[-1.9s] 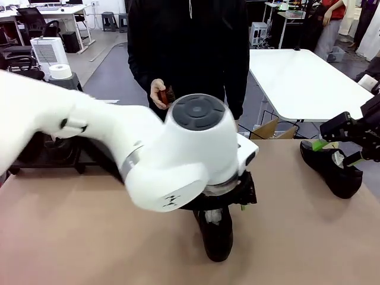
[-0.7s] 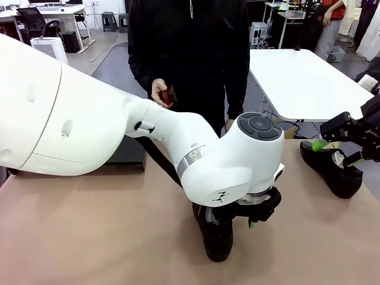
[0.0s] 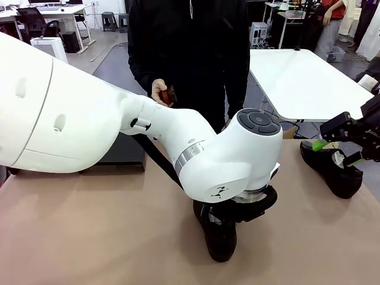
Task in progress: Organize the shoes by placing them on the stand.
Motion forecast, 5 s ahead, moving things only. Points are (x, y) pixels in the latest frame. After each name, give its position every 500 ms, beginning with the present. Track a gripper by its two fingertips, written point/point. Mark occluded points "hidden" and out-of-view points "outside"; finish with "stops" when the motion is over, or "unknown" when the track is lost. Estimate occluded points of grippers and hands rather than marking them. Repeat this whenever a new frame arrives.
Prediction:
black leather shoe: (214, 220) (211, 199) (176, 177) (139, 156) (99, 134) (89, 123) (97, 123) (97, 127) (97, 131) stops
robot's left gripper: (234, 223)/(232, 223) (229, 205)/(227, 205) (158, 157)/(156, 156) (155, 163)/(154, 163) (94, 128)/(93, 128) (90, 123)/(89, 123) (99, 124)/(98, 123) (96, 130)/(95, 129) (98, 134)/(97, 133) (100, 133)/(99, 133) (101, 135)/(100, 135)

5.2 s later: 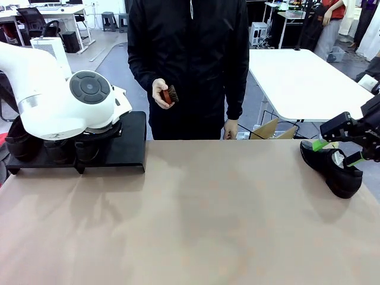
robot's left gripper: (103, 135)/(98, 134) (109, 130)/(89, 125) (112, 132)/(87, 126) (125, 128)/(100, 121) (151, 148)/(122, 142) (141, 154)/(110, 154) (140, 156)/(109, 158) stops
robot's right gripper: (345, 162)/(315, 147) (345, 162)/(315, 147) (345, 162)/(315, 147) (345, 163)/(315, 147) (345, 162)/(315, 147) (345, 162)/(315, 147) (335, 166)/(303, 160) (348, 155)/(317, 153) (349, 151)/(318, 153) (340, 151)/(312, 154) (339, 158)/(311, 159)

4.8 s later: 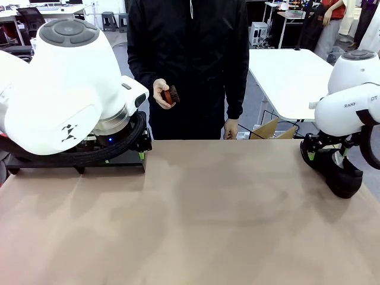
black leather shoe: (332, 169) (332, 169) (332, 169) (332, 169) (332, 169) (332, 166) (331, 159) (294, 171) (257, 183) (226, 204) (219, 209)
robot's left gripper: (141, 155)/(110, 157) (141, 155)/(110, 157) (141, 155)/(110, 157) (141, 155)/(110, 157) (141, 155)/(110, 157) (141, 155)/(110, 157) (138, 151)/(106, 153) (114, 147)/(77, 148) stops
robot's right gripper: (340, 155)/(312, 157) (338, 161)/(310, 162) (337, 167)/(310, 167) (333, 168)/(314, 168) (328, 170)/(321, 170) (326, 168)/(324, 168) (321, 159)/(319, 158) (322, 163)/(320, 163) (266, 176)/(264, 175) (212, 209)/(210, 208) (212, 210)/(209, 210)

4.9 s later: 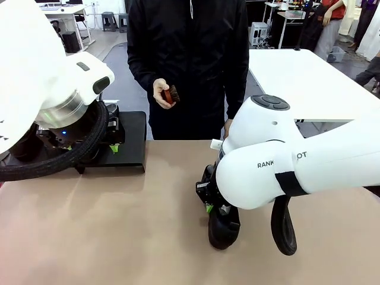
robot's left gripper: (115, 147)/(78, 148) (115, 147)/(78, 148) (115, 147)/(78, 148) (115, 147)/(78, 148) (115, 147)/(78, 148) (116, 148)/(80, 149) (184, 190)/(150, 197) (192, 197)/(159, 204) (207, 213)/(177, 213) (220, 202)/(191, 203) (215, 206)/(187, 208)
robot's right gripper: (212, 210)/(209, 210) (215, 207)/(202, 204) (229, 197)/(199, 188) (229, 201)/(197, 192) (228, 200)/(197, 191) (285, 173)/(251, 167) (356, 162)/(321, 146) stops

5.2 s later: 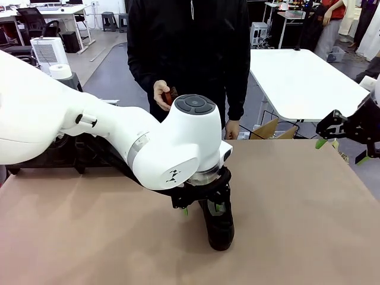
black leather shoe: (216, 210) (216, 211) (217, 212) (212, 211) (198, 207) (175, 185) (139, 134) (133, 127) (131, 128) stops
robot's left gripper: (215, 207)/(188, 209) (206, 210)/(193, 212) (207, 213)/(206, 213) (199, 209)/(197, 209) (173, 199)/(172, 199) (165, 189)/(163, 189) (127, 138)/(125, 138) (118, 129)/(117, 129) (120, 132)/(119, 132) stops

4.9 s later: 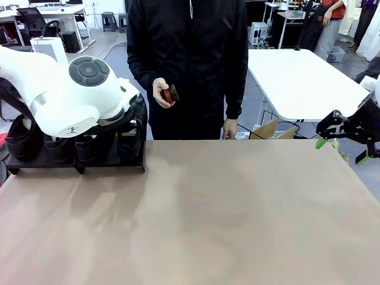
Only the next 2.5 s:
robot's left gripper: (121, 133)/(119, 133) (122, 127)/(110, 128) (129, 116)/(106, 115) (138, 140)/(114, 140) (137, 136)/(113, 136) (137, 137)/(114, 137)

